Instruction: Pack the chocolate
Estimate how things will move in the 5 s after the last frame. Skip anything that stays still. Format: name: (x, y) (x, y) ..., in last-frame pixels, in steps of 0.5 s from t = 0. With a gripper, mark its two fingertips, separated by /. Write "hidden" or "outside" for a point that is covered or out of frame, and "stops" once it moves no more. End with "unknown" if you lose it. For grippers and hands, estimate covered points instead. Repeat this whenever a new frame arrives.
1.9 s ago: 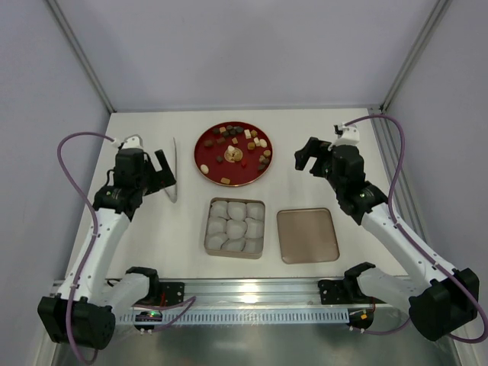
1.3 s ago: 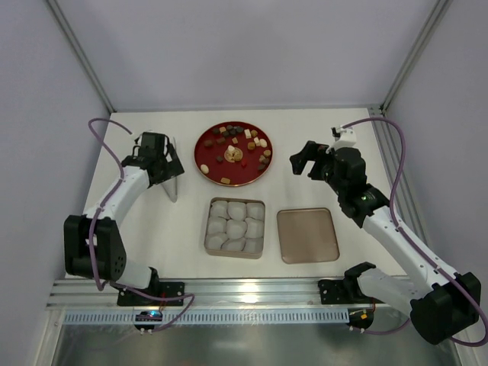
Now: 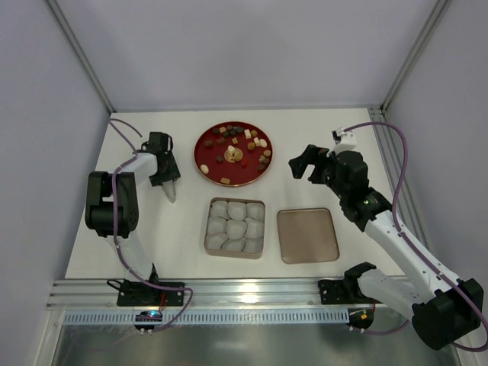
metal tongs: (167, 172) (161, 164) (156, 155) (173, 154) (201, 156) (208, 159) (212, 160) (213, 162) (213, 160) (209, 158) (206, 180)
dark round chocolate: (220, 159) (220, 159) (220, 159) (220, 159) (220, 159) (220, 159) (220, 159) hidden hidden (216, 150) hidden
robot's left gripper: (162, 184)/(175, 179) (159, 178)/(169, 174) (153, 171)/(164, 167) (170, 163)/(182, 160) (197, 162)/(207, 162) (206, 165)/(215, 165) (207, 167)/(216, 167) (208, 169)/(217, 169) (210, 165)/(217, 165) (206, 162)/(213, 162) (202, 182)/(209, 182)

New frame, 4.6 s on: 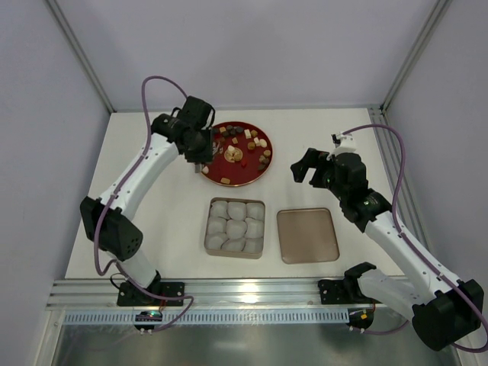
metal tongs: (207, 158) (206, 187) (205, 213) (204, 214) (204, 214) (205, 213) (223, 189) (235, 170) stops
dark round chocolate: (216, 150) hidden (220, 202) (217, 204) (219, 210) stops
robot's left gripper: (204, 163)/(211, 163) (203, 191)/(210, 191) (200, 218)/(207, 219) (197, 219)/(205, 220) (197, 219)/(205, 221) (197, 220)/(206, 221) (211, 196)/(222, 197) (229, 170)/(241, 172) stops

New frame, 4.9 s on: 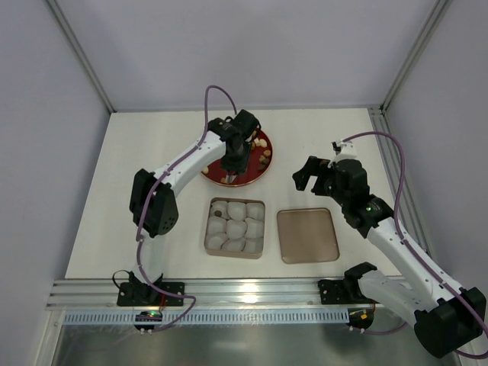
metal tongs: (239, 169) (239, 169) (238, 168) (237, 164) (233, 161) (226, 174) (219, 192) (218, 209) (219, 212) (220, 213) (226, 201)
red chocolate: hidden hidden hidden hidden hidden hidden hidden (234, 201) (235, 205) (236, 213) (235, 217)
robot's left gripper: (232, 173)/(240, 175) (232, 173)/(240, 175) (233, 173)/(239, 175) (233, 169)/(239, 170) (230, 167)/(236, 168) (221, 177)/(227, 178) (214, 197)/(220, 199) (211, 217)/(217, 219) (213, 217)/(220, 219) (213, 218)/(221, 220) (218, 212)/(227, 214)

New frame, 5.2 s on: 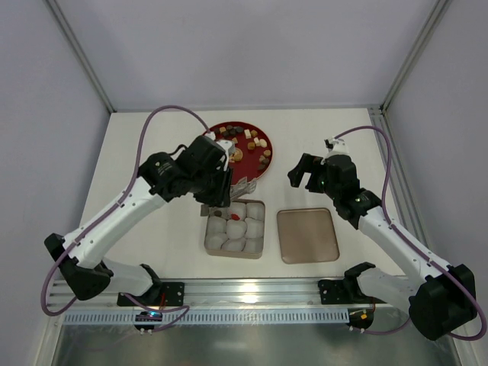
metal tongs: (229, 196) (230, 164) (233, 159) (231, 159) (232, 159) (232, 156) (232, 156) (230, 158) (230, 173) (232, 189) (234, 209)
tan oval chocolate: (237, 155) hidden hidden hidden hidden hidden hidden hidden hidden hidden (250, 200)
robot's left gripper: (220, 202)/(230, 204) (223, 170)/(233, 172) (225, 168)/(235, 170) (226, 167)/(235, 169) (228, 167)/(235, 169) (229, 166)/(235, 167) (228, 166)/(234, 168) (226, 165)/(232, 166) (224, 176)/(230, 178) (226, 194)/(232, 196) (228, 214)/(234, 217)

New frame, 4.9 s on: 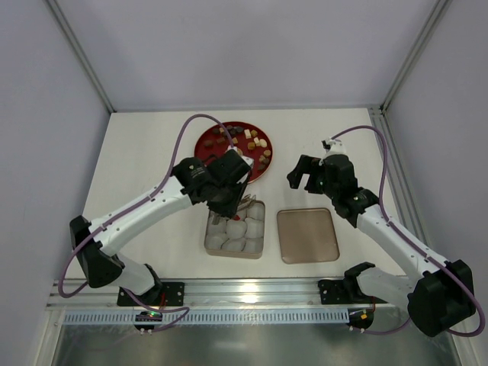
metal tongs: (234, 208) (238, 212) (239, 213) (240, 213) (240, 203) (226, 174) (221, 170) (218, 173) stops
tan oval chocolate: (249, 200) (253, 204) (255, 206) (256, 215) stops
robot's left gripper: (228, 213)/(234, 215) (231, 216)/(238, 219) (232, 217)/(240, 220) (232, 217)/(240, 220) (232, 209)/(241, 213) (220, 178)/(229, 180) (214, 176)/(223, 179) (210, 179)/(219, 182) stops

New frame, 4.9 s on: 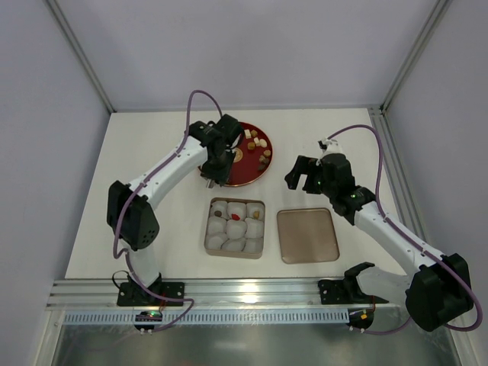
metal tongs: (219, 176) (219, 171) (218, 170) (215, 175) (210, 185) (205, 199) (200, 215) (196, 226) (197, 226) (197, 226) (203, 206)
tan rectangular chocolate: hidden hidden hidden hidden hidden hidden hidden (215, 218) (215, 219) (215, 225) (215, 230)
robot's left gripper: (213, 182)/(221, 185) (215, 176)/(222, 178) (215, 176)/(222, 178) (211, 179)/(218, 180) (205, 186)/(213, 188) (195, 202)/(202, 204) (187, 223)/(194, 225) (189, 232)/(197, 234) (190, 231)/(199, 233) (189, 231)/(199, 233) (193, 218)/(203, 220)

